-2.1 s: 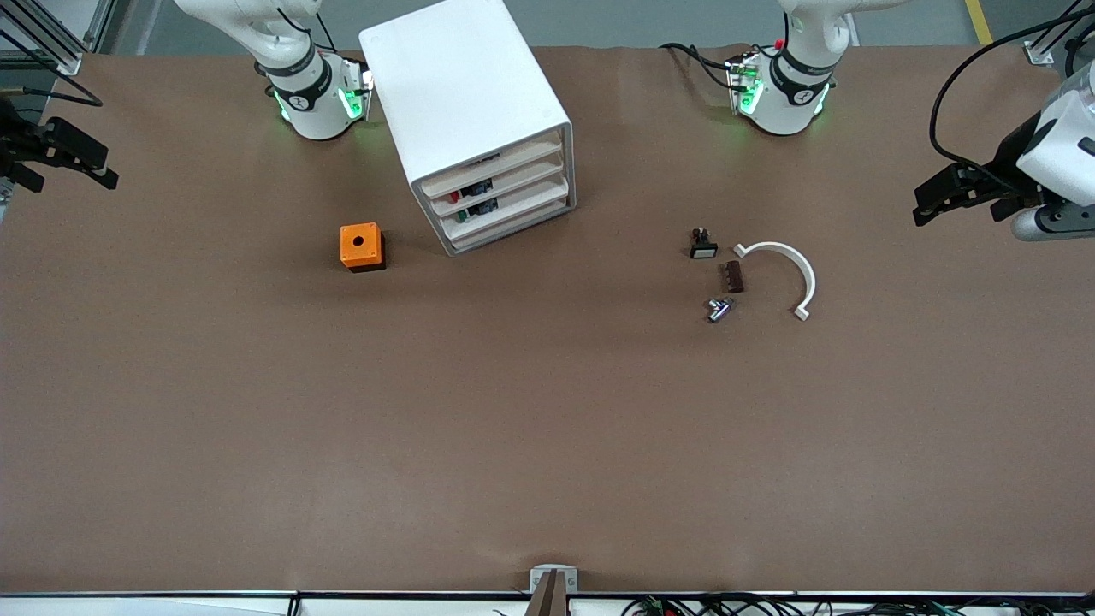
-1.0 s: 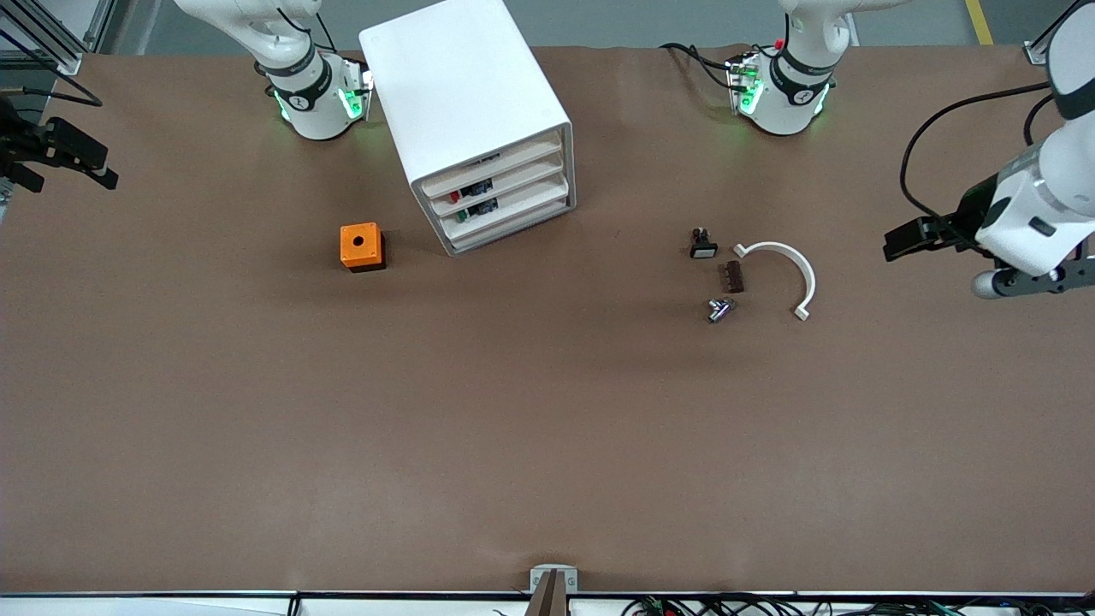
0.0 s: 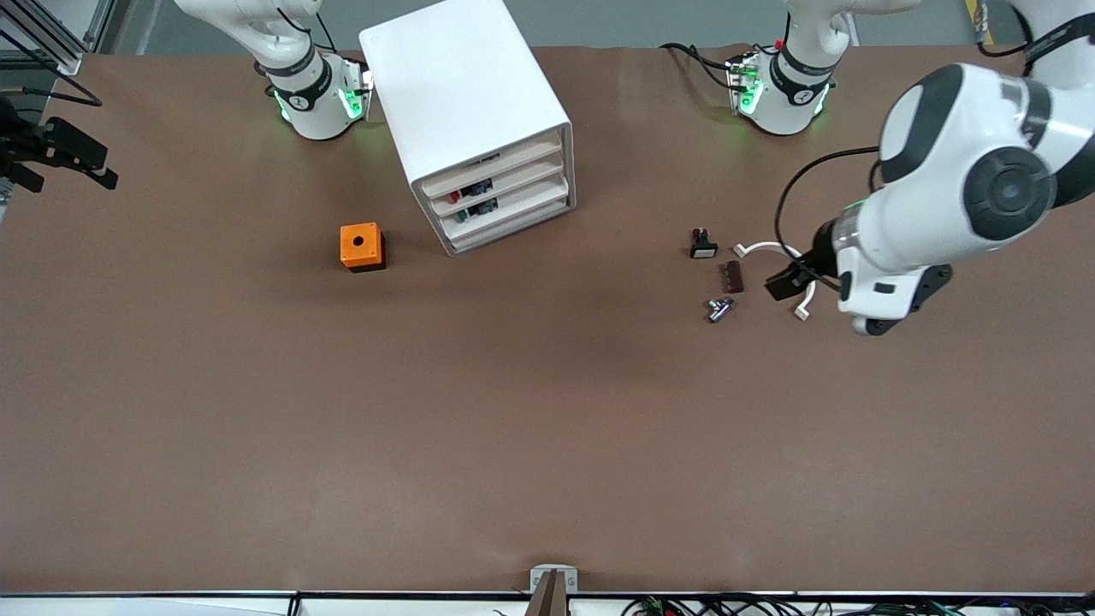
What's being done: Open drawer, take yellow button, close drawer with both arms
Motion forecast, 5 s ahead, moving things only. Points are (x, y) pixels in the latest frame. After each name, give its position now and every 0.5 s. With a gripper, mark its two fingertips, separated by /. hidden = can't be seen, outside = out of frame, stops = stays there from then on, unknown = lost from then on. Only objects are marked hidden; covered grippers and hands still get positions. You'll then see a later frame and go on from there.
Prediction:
white top drawer: (471, 110) (471, 110) (471, 110) (471, 110) (471, 110) (471, 110) (474, 118) (493, 158) (513, 199) stops
yellow push button with blue-black body: hidden hidden hidden hidden hidden hidden hidden (496, 188) (519, 229) (512, 233) (511, 233)
robot's left gripper: (776, 284)/(822, 248) (687, 277)/(717, 229) (619, 259)/(624, 207) (566, 234)/(563, 188) (533, 206)/(527, 178) (517, 183)/(510, 159) (508, 162)/(506, 157) (531, 205)/(529, 199) (553, 244)/(552, 234) (573, 282)/(572, 242) (653, 330)/(651, 285)
robot's right gripper: (45, 186)/(113, 183) (45, 186)/(113, 183) (44, 186)/(113, 183) (44, 186)/(113, 183) (41, 188)/(110, 185) (39, 208)/(110, 205) (90, 264)/(152, 260) (94, 277)/(156, 275) (181, 261)/(234, 282) (371, 219)/(413, 256) (466, 210)/(498, 250)

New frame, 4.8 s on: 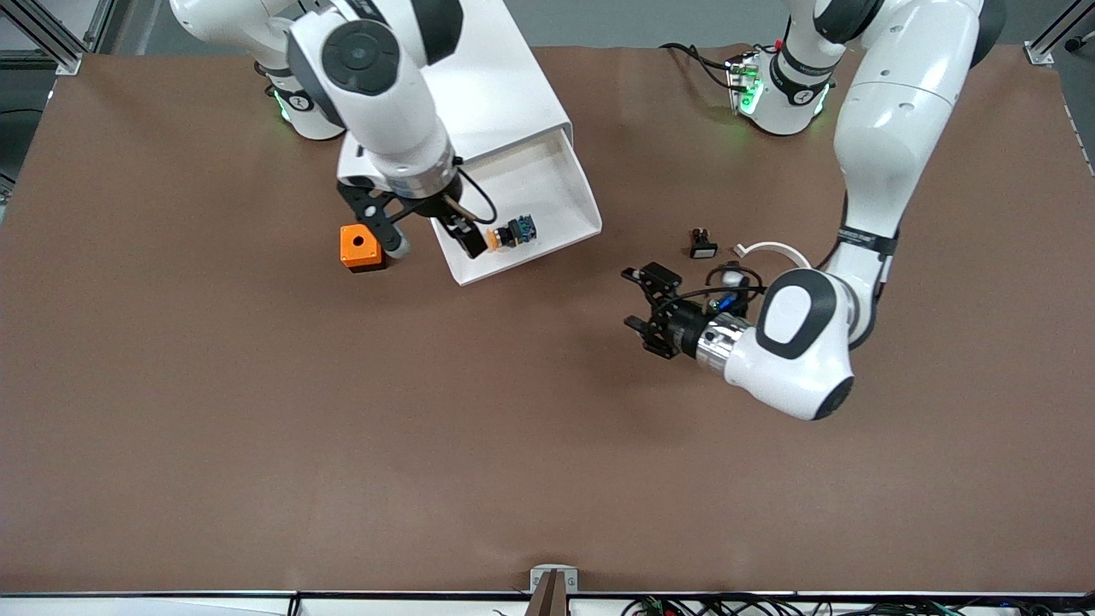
white top drawer: (508, 202) (508, 202) (508, 202) (508, 202) (508, 202) (508, 202) (508, 202) (508, 202) (506, 197) (493, 167) (478, 130)
yellow push button with blue-black body: (512, 233) (510, 234) (509, 235) (506, 237) (441, 260) (288, 316) (192, 357) (164, 368) (178, 375) stops
robot's left gripper: (627, 318)/(624, 274) (675, 333)/(677, 284) (712, 330)/(723, 275) (724, 326)/(746, 272) (744, 317)/(782, 274) (723, 311)/(765, 270) (680, 310)/(724, 274) (586, 292)/(637, 274) (537, 273)/(585, 263) (514, 233)/(560, 221) (499, 201)/(545, 189)
robot's right gripper: (439, 210)/(474, 250) (491, 208)/(518, 249) (504, 206)/(530, 247) (512, 220)/(524, 239) (463, 233)/(479, 250) (290, 295)/(312, 306) (188, 344)/(209, 348) (162, 356)/(182, 359) (174, 368)/(194, 369) (156, 365)/(201, 366) (127, 339)/(176, 344)

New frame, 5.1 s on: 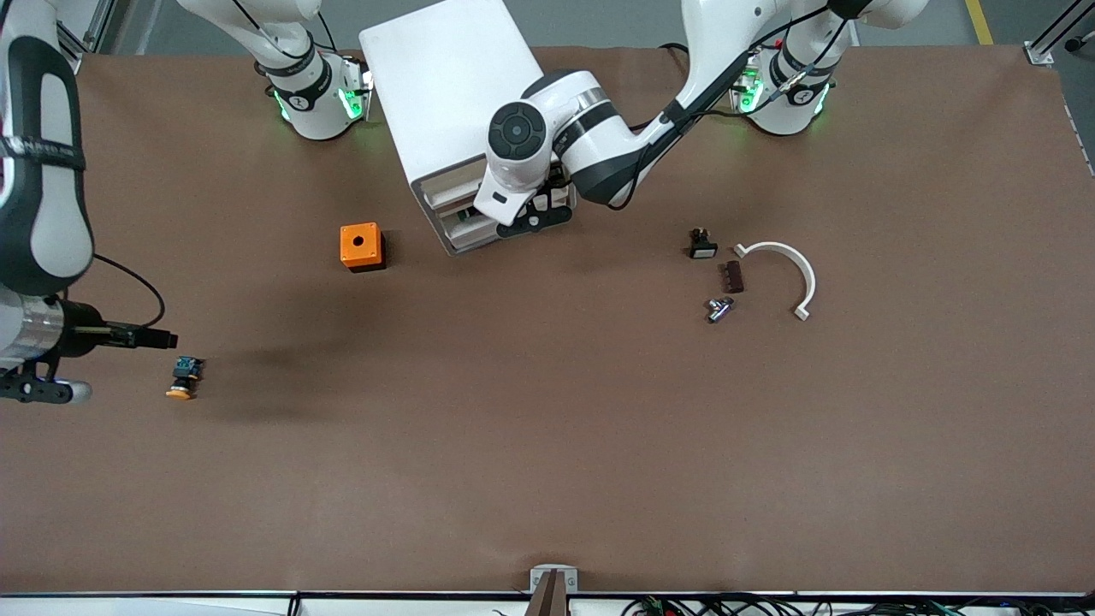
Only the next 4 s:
robot's left gripper: (499, 199)/(544, 187) (497, 191)/(541, 179) (507, 214)/(552, 198) (607, 306)/(649, 276) (714, 325)/(758, 290) (798, 285)/(855, 255) (879, 257)/(946, 236) (932, 194)/(1006, 186) (918, 179)/(993, 173)
robot's right gripper: (122, 335)/(172, 340) (60, 320)/(121, 323) (51, 303)/(113, 309) (27, 256)/(93, 263) (26, 206)/(92, 210) stops

